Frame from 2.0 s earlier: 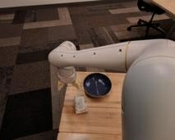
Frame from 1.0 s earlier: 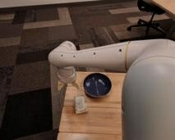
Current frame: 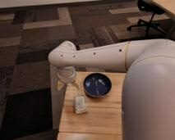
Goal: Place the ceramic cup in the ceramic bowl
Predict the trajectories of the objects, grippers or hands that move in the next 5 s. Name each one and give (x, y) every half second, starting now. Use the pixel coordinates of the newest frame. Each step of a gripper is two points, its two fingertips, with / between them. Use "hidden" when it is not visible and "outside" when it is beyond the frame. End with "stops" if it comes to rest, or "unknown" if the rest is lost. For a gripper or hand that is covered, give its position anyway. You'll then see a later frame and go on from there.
robot's right gripper: (61, 91)/(78, 89) (61, 91)/(78, 89) (61, 91)/(78, 89) (61, 91)/(78, 89) (61, 91)/(78, 89) (61, 91)/(78, 89) (65, 90)/(83, 89) (81, 89)/(98, 88) (93, 86)/(110, 85) (104, 87)/(122, 88) (123, 88)/(142, 92)

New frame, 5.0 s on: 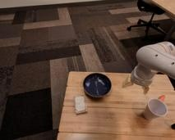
white ceramic cup: (156, 109) (156, 109) (156, 109) (156, 109) (156, 109) (155, 109) (155, 109) (153, 99) (135, 75) (109, 66) (100, 67)
robot's right gripper: (123, 88)/(142, 92) (122, 88)/(142, 92) (128, 95)/(148, 98) (135, 101)/(154, 104) (135, 102)/(154, 106) (135, 106)/(153, 110) (142, 107)/(146, 108) (142, 97)/(143, 97) (120, 75)/(121, 74) (97, 69)/(98, 68) (92, 75)/(93, 74)

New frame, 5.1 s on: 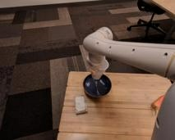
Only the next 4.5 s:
white ceramic cup: (99, 68) (96, 75) (98, 77) (97, 79) (97, 81) stops
robot's right gripper: (92, 76)/(93, 75) (90, 82)/(90, 81) (92, 84)/(93, 83) (92, 86)/(93, 85) (93, 88)/(94, 86) (93, 87)/(94, 86) (93, 87)/(94, 86) (93, 87)/(94, 86) (92, 91)/(97, 79) (92, 91)/(97, 78)

